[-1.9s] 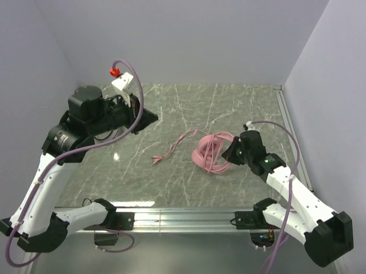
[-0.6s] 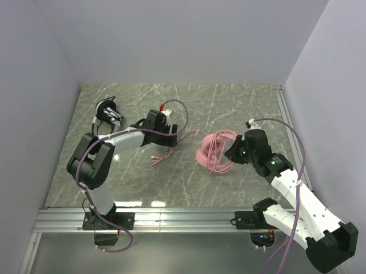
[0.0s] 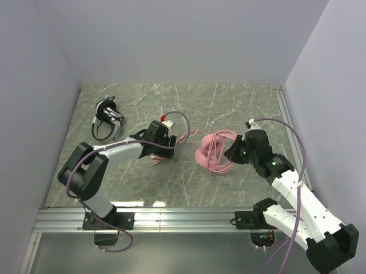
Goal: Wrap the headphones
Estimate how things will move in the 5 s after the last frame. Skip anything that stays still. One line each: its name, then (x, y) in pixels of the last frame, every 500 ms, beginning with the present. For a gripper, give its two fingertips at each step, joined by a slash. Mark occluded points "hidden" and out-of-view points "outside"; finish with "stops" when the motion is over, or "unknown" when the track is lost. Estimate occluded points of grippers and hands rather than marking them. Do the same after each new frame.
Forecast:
pink headphones with cable: (214, 151) (213, 151) (212, 150) (209, 143) (194, 157) (190, 173) (195, 175) (200, 174) (202, 161) (203, 146) (202, 130)
left gripper: (171, 158)/(176, 137) (170, 154)/(174, 140) (171, 151)/(173, 143) (180, 150)/(178, 147) (183, 131)/(181, 128) (178, 100)/(178, 98) (171, 94)/(170, 91) (162, 90)/(162, 87) (158, 101)/(157, 98) (154, 113)/(154, 110) (164, 131)/(164, 128)
right gripper: (224, 154)/(226, 151) (222, 154)/(225, 152) (221, 154)/(224, 151) (220, 147)/(223, 146) (207, 159)/(210, 156) (202, 175)/(205, 172) (206, 177)/(209, 174) (210, 176)/(213, 174) (213, 164)/(216, 162) (215, 151)/(218, 148) (213, 135)/(216, 132)

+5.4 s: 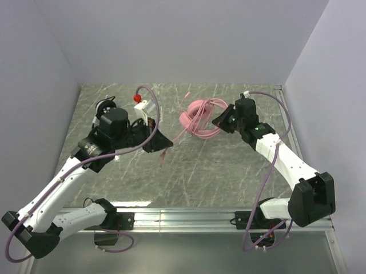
pink headphones with cable: (202, 118) (201, 113) (201, 116) (206, 125) (213, 133) (218, 136) (222, 130) (221, 128) (217, 135) (214, 139) (213, 142)
left gripper: (173, 146)/(173, 143) (184, 165)/(184, 162) (187, 162)/(187, 159) (196, 160)/(196, 157) (206, 158)/(206, 155) (212, 157)/(210, 154) (221, 151)/(219, 148) (226, 150)/(224, 147) (221, 157)/(220, 154) (219, 162)/(217, 160) (216, 167)/(214, 164)
right gripper: (212, 122)/(214, 120) (208, 116)/(211, 114) (207, 121)/(210, 118) (212, 130)/(214, 127) (217, 138)/(219, 136) (219, 142)/(221, 139) (221, 136)/(223, 133) (220, 133)/(222, 130) (218, 139)/(220, 137) (217, 143)/(219, 140) (216, 145)/(218, 143)

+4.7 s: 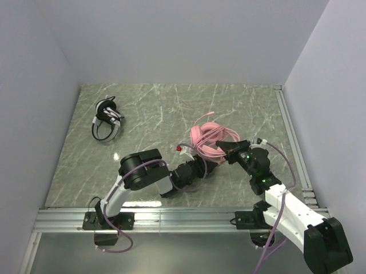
pink headphones with cable: (213, 140) (213, 143) (213, 144) (207, 150) (196, 155) (194, 157) (193, 160) stops
left gripper: (218, 165)/(216, 162) (215, 168)/(214, 165) (202, 183)/(201, 180) (192, 179)/(191, 176) (180, 177)/(176, 172) (179, 175)/(172, 165) (177, 172)/(168, 158) (177, 170)/(166, 153) (171, 166)/(156, 152) (156, 162)/(140, 157) (147, 160)/(132, 159)
right gripper: (216, 143)/(218, 141) (216, 146)/(218, 144) (215, 147)/(217, 145) (210, 156)/(213, 153) (201, 164)/(204, 162) (203, 168)/(201, 164) (205, 172)/(198, 165) (211, 172)/(201, 166) (225, 172)/(213, 162) (238, 173)/(229, 160) (245, 174)/(237, 160)

